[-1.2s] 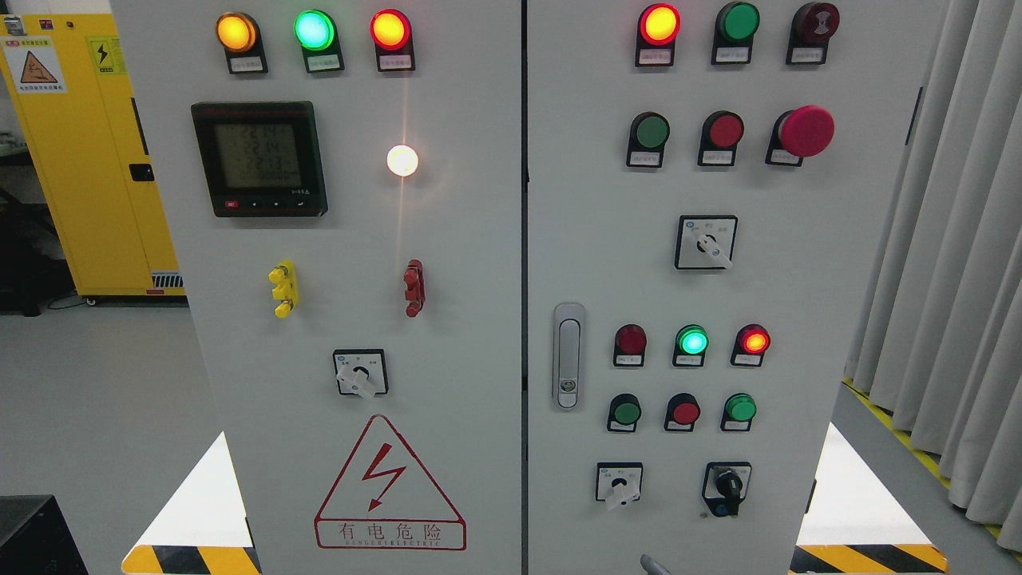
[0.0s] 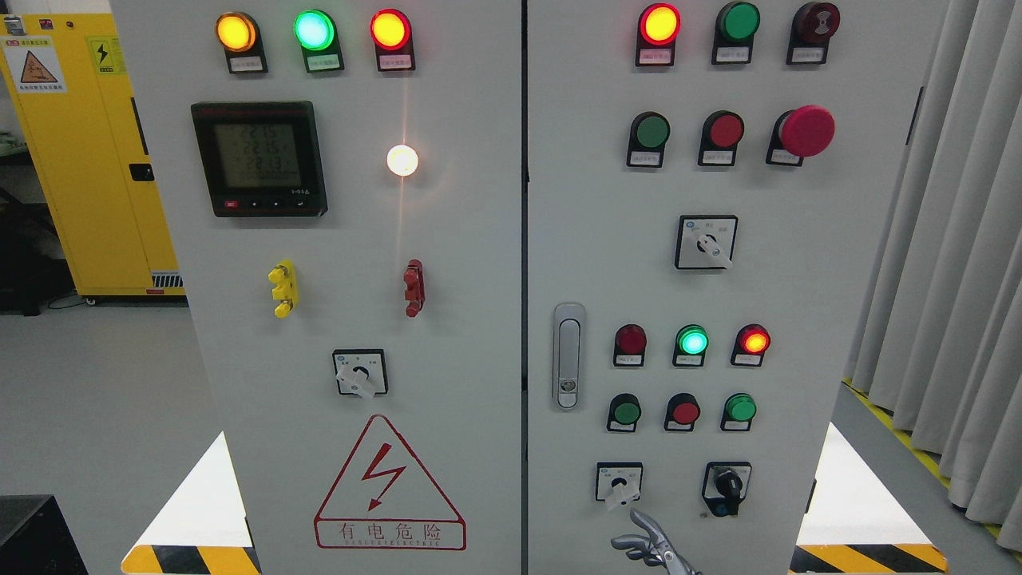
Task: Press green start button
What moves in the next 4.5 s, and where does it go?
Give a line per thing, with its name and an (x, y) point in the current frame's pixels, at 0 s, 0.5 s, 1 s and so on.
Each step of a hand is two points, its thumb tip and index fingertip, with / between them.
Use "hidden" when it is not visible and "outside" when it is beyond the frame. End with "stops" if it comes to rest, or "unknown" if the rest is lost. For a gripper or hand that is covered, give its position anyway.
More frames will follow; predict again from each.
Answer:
robot hand: (623, 573)/(632, 513) (625, 546)/(627, 457) (636, 498)/(634, 415) (634, 494)/(632, 417) (632, 492)/(629, 416) (630, 490)/(628, 414) (631, 486)/(628, 412) (630, 495)/(630, 419) (628, 533)/(648, 449) (636, 557)/(666, 464)

